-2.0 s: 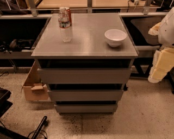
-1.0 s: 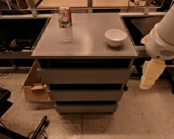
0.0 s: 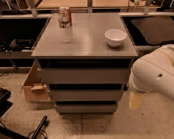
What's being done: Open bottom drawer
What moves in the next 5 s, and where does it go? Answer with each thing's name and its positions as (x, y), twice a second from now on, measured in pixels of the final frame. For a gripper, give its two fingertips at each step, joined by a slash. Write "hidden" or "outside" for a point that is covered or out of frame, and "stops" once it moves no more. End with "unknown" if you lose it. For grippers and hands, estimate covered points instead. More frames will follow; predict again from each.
robot gripper: (132, 109)/(129, 75) (131, 109)/(127, 77) (123, 113)/(120, 83) (114, 119)/(112, 91) (108, 122)/(107, 96) (104, 125)/(104, 99) (105, 124)/(105, 99) (108, 122)/(107, 98) (110, 123)/(109, 100) (112, 124)/(109, 101) (111, 124)/(109, 101)

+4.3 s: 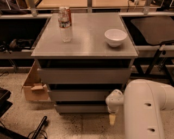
gray drawer: (86, 107) (86, 107) (86, 107) (86, 107) (86, 108) (86, 109) (86, 110) (86, 111) stops
robot gripper: (112, 125)/(110, 101) (111, 124)/(109, 101) (110, 124)/(108, 101) (110, 122)/(108, 102) (109, 118)/(108, 105) (109, 115)/(108, 107) (109, 116)/(108, 109) (109, 117)/(108, 111) (110, 119)/(108, 110) (110, 124)/(109, 106) (110, 127)/(109, 105)

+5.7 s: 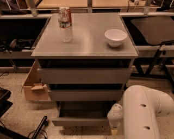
gray drawer: (86, 115) (86, 120) (86, 121) (86, 121) (86, 121) (86, 121) (86, 121) (86, 122) (86, 123) stops
robot gripper: (114, 135)/(111, 116) (115, 138)/(112, 128) (115, 138)/(112, 131) (116, 138)/(112, 131) (115, 138)/(111, 128) (112, 138)/(108, 123) (111, 138)/(107, 122) (112, 138)/(108, 125) (113, 138)/(110, 134) stops

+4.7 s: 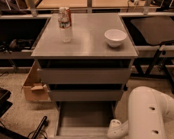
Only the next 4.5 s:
robot gripper: (113, 138)/(110, 134) (113, 138)/(110, 135) (112, 138)/(110, 137) (112, 138)/(109, 138) (111, 138)/(109, 138) (111, 138)/(108, 138) (111, 138)/(108, 138) (111, 138)/(108, 138) (112, 138)/(109, 136) (113, 138)/(110, 134)

